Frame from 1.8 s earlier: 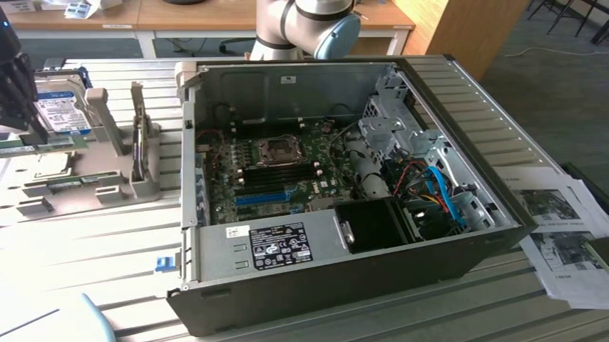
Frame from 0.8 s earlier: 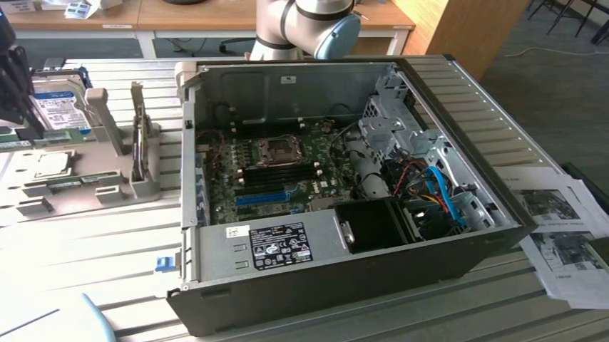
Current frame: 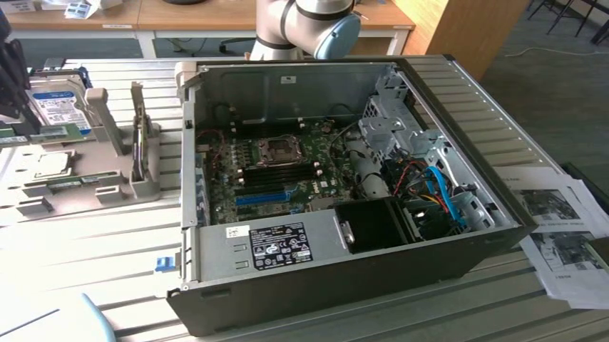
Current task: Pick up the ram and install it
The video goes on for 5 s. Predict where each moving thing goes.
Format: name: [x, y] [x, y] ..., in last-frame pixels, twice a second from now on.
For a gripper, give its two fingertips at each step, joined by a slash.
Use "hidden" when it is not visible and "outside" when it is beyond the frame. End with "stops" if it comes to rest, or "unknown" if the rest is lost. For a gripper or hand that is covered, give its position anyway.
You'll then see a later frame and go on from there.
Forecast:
green RAM stick: [14, 137] [12, 134] [10, 131] [8, 129] [6, 129] [5, 128] [4, 126] [3, 123] [2, 120] [1, 117] [0, 112]
black robot gripper: [27, 134]/[29, 129] [25, 131]/[27, 126] [23, 128]/[25, 124] [21, 126]/[23, 122] [20, 125]/[22, 120] [19, 124]/[21, 119] [18, 123]/[20, 118] [16, 120]/[18, 115] [15, 117]/[17, 113] [13, 114]/[15, 109] [9, 109]/[11, 104]

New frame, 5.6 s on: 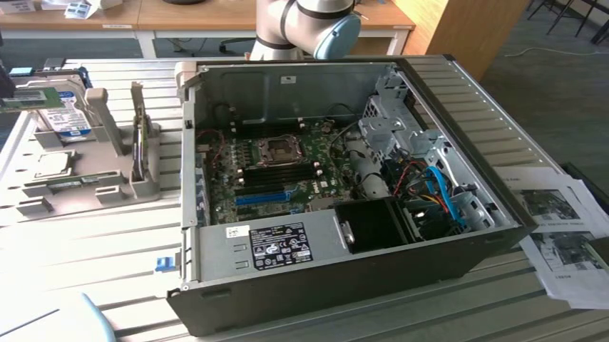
green RAM stick: [0, 101] [0, 101] [0, 101] [0, 101] [1, 101] [2, 101] [7, 101] [11, 101] [17, 101] [22, 100] [28, 100]
black robot gripper: [2, 98]/[4, 93] [3, 98]/[5, 93] [5, 98]/[7, 93] [7, 98]/[9, 93] [13, 97]/[15, 92] [19, 97]/[21, 92] [24, 97]/[26, 92] [29, 96]/[30, 91] [34, 96]/[36, 91] [39, 96]/[41, 91] [44, 96]/[46, 91]

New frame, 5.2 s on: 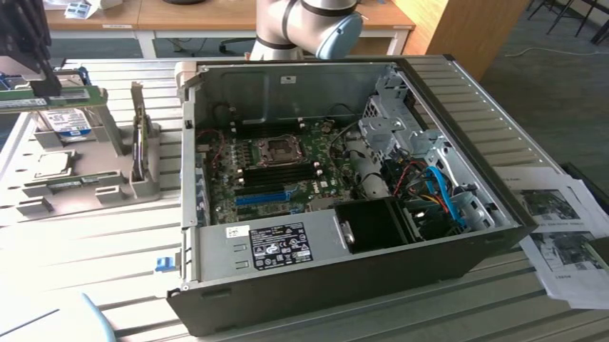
green RAM stick: [30, 100] [38, 99] [45, 99] [52, 99] [61, 98] [70, 98] [79, 97] [88, 97] [96, 97] [105, 96] [113, 96]
black robot gripper: [47, 96]/[49, 91] [54, 95]/[56, 91] [61, 95]/[63, 90] [68, 95]/[69, 90] [77, 94]/[78, 90] [86, 94]/[87, 89] [95, 93]/[96, 89] [103, 93]/[105, 88] [111, 93]/[112, 88] [119, 93]/[120, 88] [127, 92]/[128, 88]

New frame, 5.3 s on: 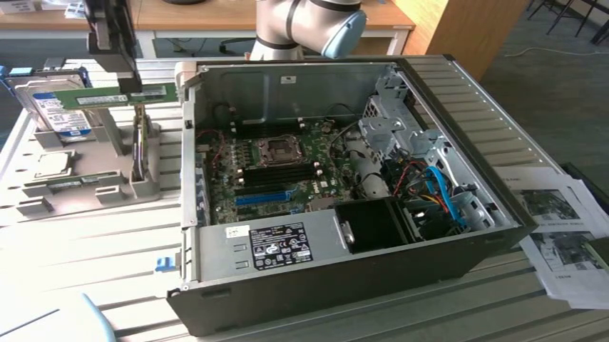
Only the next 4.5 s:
green RAM stick: [118, 96] [126, 96] [134, 96] [143, 95] [152, 95] [160, 94] [167, 94] [174, 94] [181, 93] [186, 93]
black robot gripper: [131, 92]/[132, 87] [139, 92]/[140, 87] [147, 91]/[148, 86] [156, 91]/[157, 86] [165, 91]/[166, 86] [173, 90]/[174, 85] [181, 90]/[182, 85] [188, 90]/[189, 85] [195, 89]/[196, 85] [200, 89]/[201, 85]

